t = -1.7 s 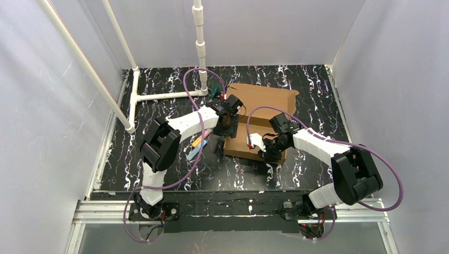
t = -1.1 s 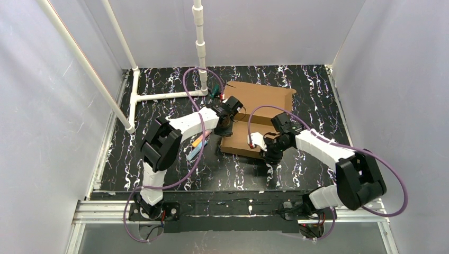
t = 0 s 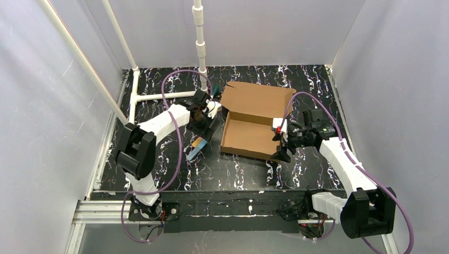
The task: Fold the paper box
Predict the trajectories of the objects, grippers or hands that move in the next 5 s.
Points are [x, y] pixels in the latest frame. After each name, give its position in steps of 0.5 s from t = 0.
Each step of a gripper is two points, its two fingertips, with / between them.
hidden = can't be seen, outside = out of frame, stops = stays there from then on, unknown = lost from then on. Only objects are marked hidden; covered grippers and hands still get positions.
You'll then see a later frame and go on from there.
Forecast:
orange and pink highlighter: [201, 139] [201, 139] [200, 138] [198, 137] [195, 135] [220, 131] [239, 133] stops
robot's left gripper: [199, 134]/[209, 141] [203, 132]/[208, 135] [204, 133]/[207, 135] [202, 132]/[206, 135] [197, 129]/[199, 130] [229, 129]/[231, 130] [241, 126]/[245, 126] [209, 115]/[226, 123] [190, 141]/[201, 150] [198, 150]/[203, 154] [194, 148]/[200, 151]

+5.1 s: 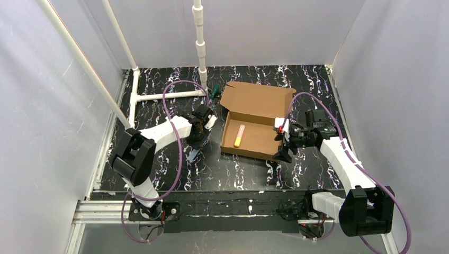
orange and pink highlighter: [239, 136] [239, 136] [239, 136] [239, 136] [239, 136] [239, 136] [239, 136] [239, 136] [239, 136] [239, 136] [246, 143]
blue highlighter: [197, 150] [197, 150] [197, 150] [198, 150] [224, 134] [255, 135] [267, 142] [274, 145] [272, 145] [272, 145] [280, 149]
robot's left gripper: [197, 149]/[197, 149] [197, 145]/[199, 146] [195, 151]/[201, 155] [198, 151]/[201, 152] [227, 134]/[230, 136] [251, 134]/[260, 138] [218, 121]/[237, 129] [197, 130]/[215, 136] [198, 146]/[215, 151] [200, 147]/[216, 150] [204, 145]/[220, 146]
robot's right gripper: [272, 157]/[275, 140] [272, 157]/[275, 140] [272, 157]/[275, 140] [272, 157]/[275, 140] [273, 157]/[276, 139] [273, 157]/[276, 139] [276, 151]/[282, 135] [291, 117]/[308, 112] [290, 109]/[305, 109] [286, 98]/[297, 101] [293, 100]/[293, 100]

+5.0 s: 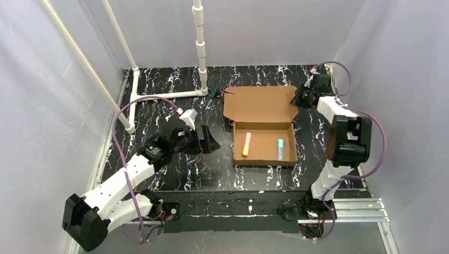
brown cardboard box: [262, 125] [262, 123] [261, 122] [260, 122] [257, 121] [251, 128] [246, 133] [243, 136] [244, 136] [246, 134] [249, 131]
orange and pink highlighter: [247, 144] [249, 152] [249, 155] [247, 155] [241, 155] [230, 158] [222, 159] [216, 160] [218, 158] [222, 156] [226, 149]
blue highlighter: [281, 149] [282, 155] [281, 156] [277, 156] [270, 158] [259, 165] [250, 169] [244, 173] [245, 172] [248, 170] [252, 162]
robot's left gripper: [204, 146]/[219, 147] [206, 127]/[220, 123] [216, 118]/[226, 115] [226, 113]/[226, 113] [221, 110]/[221, 110] [217, 114]/[217, 114] [212, 118]/[212, 118] [211, 117]/[211, 117] [212, 117]/[212, 117] [214, 118]/[218, 122] [224, 119]/[227, 123]
robot's right gripper: [292, 101]/[292, 101] [294, 98]/[294, 98] [293, 99]/[293, 99] [293, 99]/[293, 99] [289, 104]/[290, 104] [284, 113]/[289, 109] [288, 136]/[294, 121] [278, 109]/[285, 89] [253, 114]/[256, 106] [260, 103]/[260, 103] [261, 105]/[261, 105]

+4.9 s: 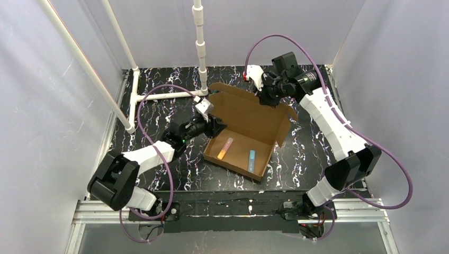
orange and pink highlighter: [225, 149] [231, 152] [236, 150] [234, 149] [232, 148] [233, 143] [232, 142] [232, 142] [233, 144] [235, 145] [237, 148]
blue highlighter: [251, 161] [259, 163] [266, 156] [263, 155] [260, 154] [262, 147] [262, 145] [262, 143] [264, 144] stops
robot's left gripper: [222, 120]/[226, 124] [203, 116]/[213, 124] [191, 116]/[200, 119] [207, 109]/[210, 110] [220, 114]/[222, 117] [222, 108]/[226, 111] [217, 108]/[223, 115] [221, 108]/[224, 116] [222, 107]/[224, 111] [223, 108]/[223, 108] [224, 107]/[225, 111]

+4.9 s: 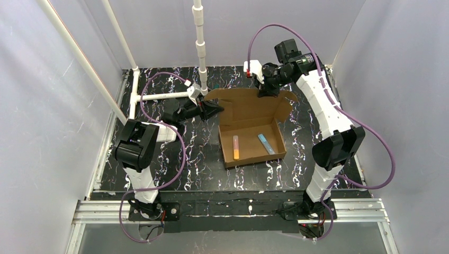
brown cardboard box: [251, 126] [257, 127] [257, 126] [256, 127] [255, 126] [253, 124] [253, 125] [252, 126] [251, 127] [251, 129] [248, 136]
orange and pink highlighter: [236, 147] [245, 155] [246, 155] [245, 155] [244, 155] [240, 153] [239, 153] [236, 154] [235, 155] [235, 153] [232, 156]
blue highlighter: [266, 145] [274, 148] [274, 148] [273, 148] [272, 148] [269, 146] [268, 149] [266, 152] [265, 154] [267, 154] [262, 155]
robot's left gripper: [224, 109]/[224, 109] [228, 114]/[228, 114] [228, 115]/[228, 115] [228, 115]/[228, 115] [226, 115]/[226, 115] [225, 111]/[225, 111] [225, 112]/[225, 112] [225, 111]/[225, 111] [225, 111]/[225, 111] [225, 107]/[226, 111] [222, 117]/[223, 123]
robot's right gripper: [257, 96]/[257, 96] [267, 96]/[271, 82] [306, 100]/[315, 94] [275, 112]/[281, 100] [277, 116]/[281, 100] [301, 111]/[305, 101] [278, 114]/[278, 101] [271, 116]/[270, 111] [271, 114]/[271, 114] [273, 117]/[273, 115] [278, 132]/[277, 126]

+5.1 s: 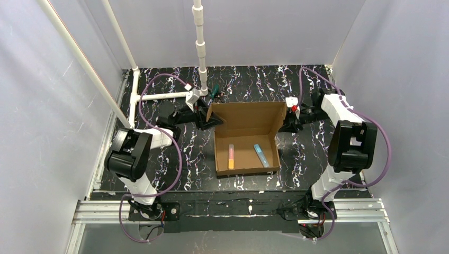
brown cardboard box: [248, 138] [247, 142] [246, 139] [246, 141] [247, 144] [247, 148] [247, 154] stops
robot's left gripper: [223, 117]/[223, 122] [221, 124]/[222, 130] [220, 121]/[221, 133] [214, 115]/[216, 128] [215, 112]/[216, 122] [216, 127]/[216, 133] [216, 140]/[217, 145] [211, 147]/[214, 152] [203, 158]/[208, 164] [195, 157]/[202, 164] [198, 157]/[208, 155]
robot's right gripper: [278, 131]/[277, 125] [279, 139]/[278, 133] [279, 139]/[279, 134] [278, 137]/[277, 132] [274, 138]/[274, 132] [278, 149]/[277, 143] [286, 162]/[284, 154] [303, 169]/[302, 159] [309, 169]/[307, 157] [320, 178]/[316, 165] [337, 181]/[335, 170]

